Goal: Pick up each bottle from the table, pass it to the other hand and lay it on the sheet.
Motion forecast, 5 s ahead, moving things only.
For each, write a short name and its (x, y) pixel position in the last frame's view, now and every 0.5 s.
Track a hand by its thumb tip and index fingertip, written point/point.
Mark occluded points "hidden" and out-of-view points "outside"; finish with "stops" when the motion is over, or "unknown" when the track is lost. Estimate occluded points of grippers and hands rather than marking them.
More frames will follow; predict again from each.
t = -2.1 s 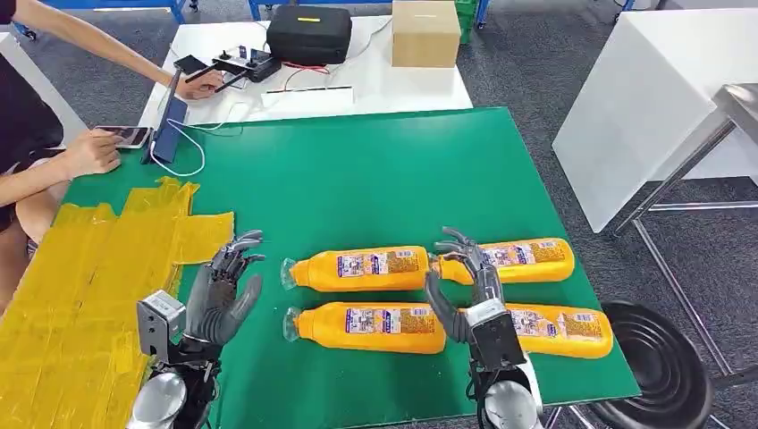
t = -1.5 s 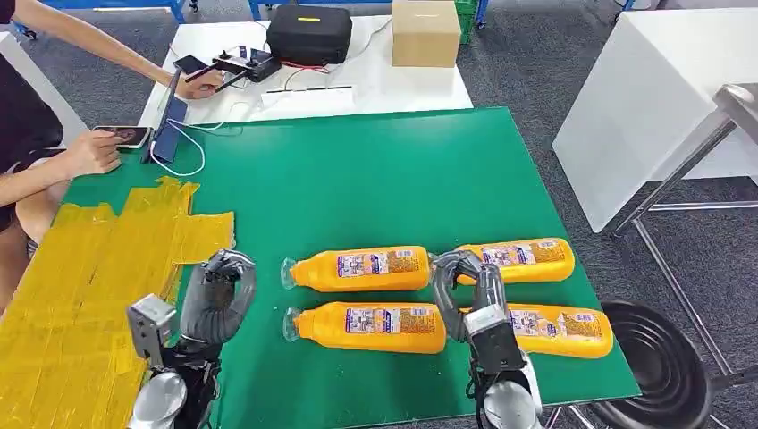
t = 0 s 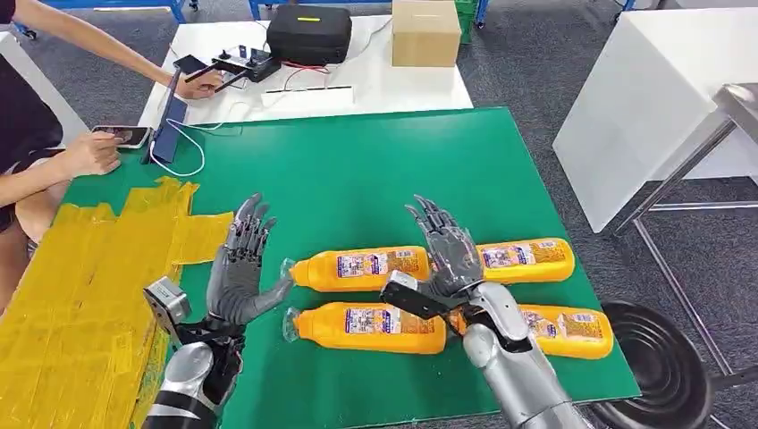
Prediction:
orange juice bottle: (360, 269) (360, 269) (360, 269) (360, 268) (359, 265) (360, 256) (361, 248) (360, 217) (351, 185) (324, 205) (296, 224)
left robot hand: (291, 279)/(258, 196) (300, 273)/(272, 185) (306, 268)/(281, 178) (309, 267)/(285, 176) (314, 267)/(290, 176) (324, 272)/(302, 177) (329, 275)/(308, 178) (332, 271)/(310, 174) (333, 263)/(310, 168) (329, 253)/(304, 162) (326, 243)/(298, 155)
right robot hand: (417, 282)/(407, 207) (399, 276)/(393, 210) (376, 278)/(365, 226) (373, 277)/(364, 230) (380, 277)/(378, 234) (386, 273)/(385, 233) (388, 269)/(389, 228) (388, 252)/(395, 204) (383, 237)/(395, 179) (357, 257)/(367, 195) (330, 277)/(340, 211)

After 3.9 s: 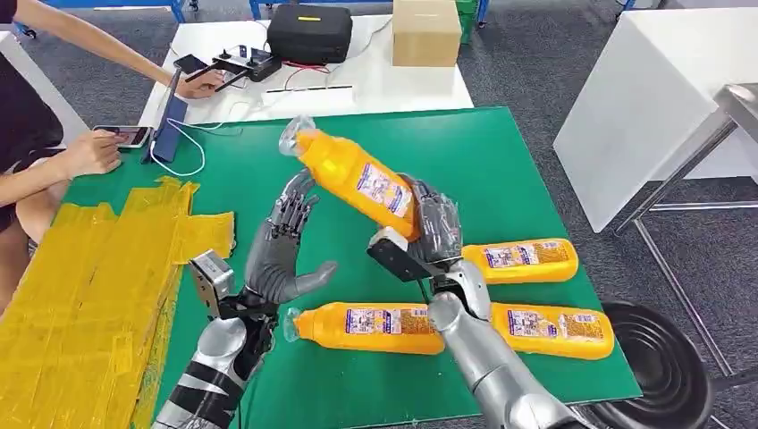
orange juice bottle: (356, 181) (329, 201) (302, 220) (291, 230) (288, 233) (280, 228) (243, 217) (159, 232) (142, 264) (158, 275) (166, 272)
left robot hand: (334, 265)/(311, 169) (330, 255)/(306, 163) (326, 245)/(300, 157) (308, 241)/(284, 157) (300, 239)/(278, 172) (301, 233)/(269, 185) (281, 222)/(237, 181) (204, 234)/(182, 191) (190, 265)/(177, 225) (203, 272)/(186, 230) (208, 264)/(181, 214)
right robot hand: (388, 233)/(400, 175) (362, 253)/(373, 192) (336, 273)/(345, 208) (324, 280)/(330, 216) (321, 282)/(326, 219) (324, 278)/(340, 207) (341, 272)/(379, 183) (374, 270)/(428, 179) (381, 261)/(438, 175) (373, 270)/(418, 184) (360, 290)/(387, 203)

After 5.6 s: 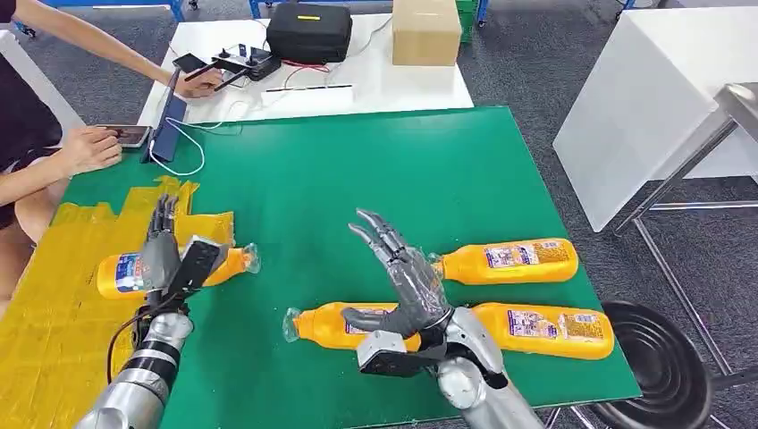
orange juice bottle: (176, 269) (176, 268) (176, 268) (176, 268) (176, 268) (141, 254) (68, 222) (77, 183) (108, 143) stops
orange juice bottle: (368, 327) (368, 327) (368, 327) (368, 326) (370, 317) (376, 293) (380, 282) (379, 258) (377, 230) (388, 212) (335, 224)
left robot hand: (216, 254)/(174, 196) (195, 223)/(139, 182) (184, 225)/(144, 183) (217, 231)/(161, 171) (245, 234)/(174, 157) (256, 235)/(185, 152) (258, 234)/(185, 151) (270, 240)/(205, 155) (285, 248)/(230, 161) (282, 255)/(261, 172) (282, 248)/(264, 165)
right robot hand: (345, 313)/(349, 225) (332, 345)/(322, 261) (356, 351)/(341, 276) (387, 357)/(372, 287) (399, 348)/(390, 282) (406, 325)/(392, 269) (408, 314)/(396, 261) (405, 301)/(403, 244) (402, 286)/(411, 224) (399, 273)/(422, 213) (355, 281)/(373, 220)
human hand on the left: (103, 128)/(120, 133) (79, 136)/(85, 145) (76, 141)/(82, 148) (65, 165)/(74, 170) (99, 247)/(123, 239) (76, 242)/(98, 231) (35, 231)/(47, 251) (63, 205)/(81, 227) (109, 173)/(137, 190) (92, 158)/(103, 167) (93, 151)/(105, 161)

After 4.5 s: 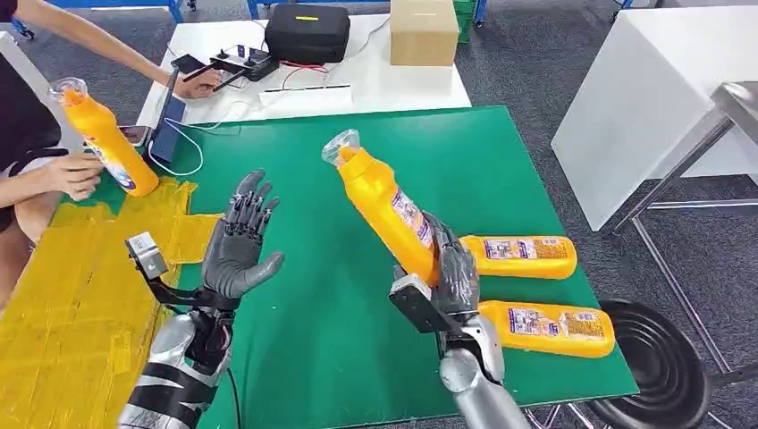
orange juice bottle: (388, 212) (335, 224) (282, 236) (275, 236) (275, 237) (269, 232) (235, 205) (207, 212) (204, 252) (206, 265) (210, 264)
left robot hand: (282, 255)/(261, 172) (282, 248)/(264, 165) (282, 241)/(268, 159) (276, 237)/(261, 164) (274, 236)/(262, 182) (276, 231)/(257, 179) (269, 211)/(230, 167) (250, 222)/(228, 174) (248, 259)/(243, 217) (253, 273)/(247, 229) (259, 270)/(250, 221)
right robot hand: (399, 273)/(422, 213) (355, 281)/(373, 220) (311, 290)/(324, 226) (304, 289)/(317, 227) (302, 291)/(314, 228) (302, 293)/(321, 225) (310, 291)/(354, 204) (330, 279)/(382, 191) (336, 275)/(390, 187) stops
human hand on the left: (92, 158)/(103, 167) (93, 151)/(105, 161) (94, 145)/(108, 155) (92, 140)/(109, 146) (93, 139)/(109, 145) (98, 138)/(116, 142) (114, 126)/(141, 124) (111, 128)/(136, 127) (101, 136)/(117, 140) stops

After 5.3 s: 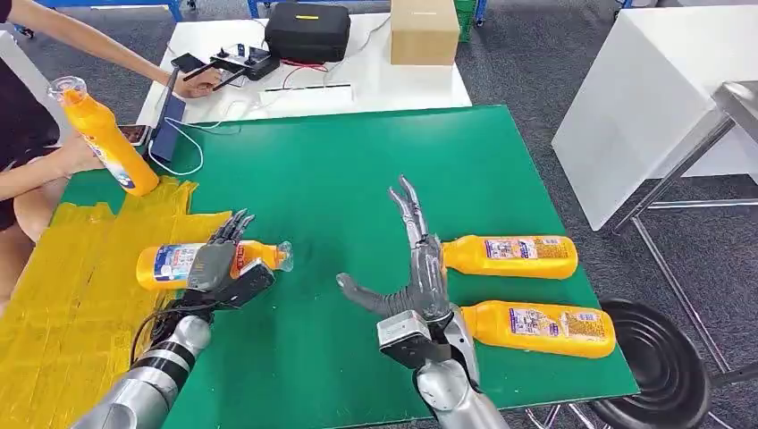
orange juice bottle: (506, 256) (506, 256) (506, 256) (506, 256) (505, 254) (503, 250) (501, 245) (489, 234) (474, 221) (459, 209) (434, 191)
left robot hand: (263, 268)/(252, 216) (263, 276)/(235, 206) (264, 284)/(219, 197) (275, 292)/(226, 192) (291, 294)/(255, 191) (294, 288)/(261, 185) (297, 282)/(268, 179) (302, 280)/(275, 179) (307, 279)/(282, 181) (313, 279)/(289, 183) (333, 281)/(317, 187)
right robot hand: (339, 277)/(390, 190) (400, 278)/(441, 195) (461, 279)/(493, 200) (509, 275)/(533, 203) (526, 267)/(543, 206) (524, 265)/(531, 211) (522, 263)/(519, 217) (510, 257)/(508, 211) (496, 250)/(497, 203) (482, 243)/(485, 195) (458, 232)/(465, 178)
human hand on the left: (101, 136)/(117, 140) (100, 137)/(116, 141) (99, 137)/(115, 142) (92, 137)/(107, 147) (83, 135)/(97, 155) stops

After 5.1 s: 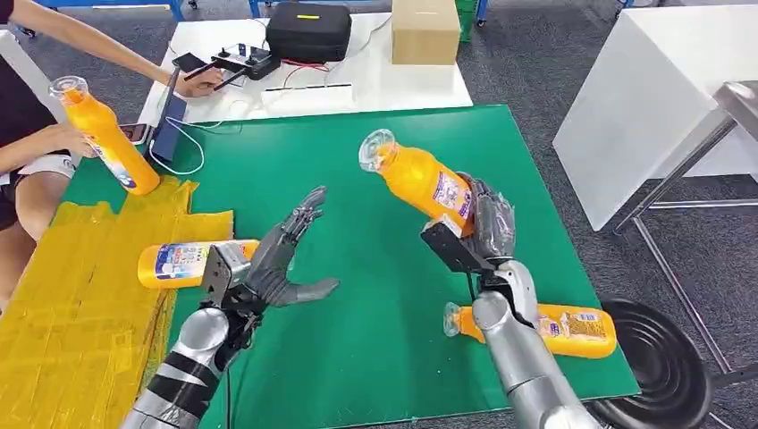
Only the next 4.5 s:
orange juice bottle: (212, 263) (212, 263) (212, 263) (178, 262) (111, 236) (70, 178) (62, 152) (64, 147) stops
orange juice bottle: (429, 187) (343, 201) (303, 225) (296, 233) (295, 231) (292, 221) (210, 211) (133, 233) (127, 260) (140, 267)
left robot hand: (338, 282)/(323, 187) (343, 269)/(320, 185) (333, 267)/(323, 175) (326, 258)/(316, 175) (318, 248)/(305, 181) (317, 238)/(288, 186) (242, 227)/(226, 175) (172, 238)/(161, 192) (172, 259)/(158, 219) (197, 265)/(173, 215)
right robot hand: (452, 230)/(461, 174) (370, 241)/(378, 185) (332, 265)/(337, 207) (324, 274)/(328, 218) (324, 274)/(336, 214) (327, 264)/(356, 191) (351, 252)/(396, 166) (361, 246)/(417, 155) stops
human hand on the left: (83, 135)/(97, 154) (95, 150)/(134, 133) (110, 190)/(119, 215) (132, 236)/(127, 277) (79, 218)/(78, 259) (63, 196)/(87, 223) (65, 184)/(97, 204) (57, 161)/(79, 177) (54, 150)/(71, 161) (57, 152)/(73, 162)

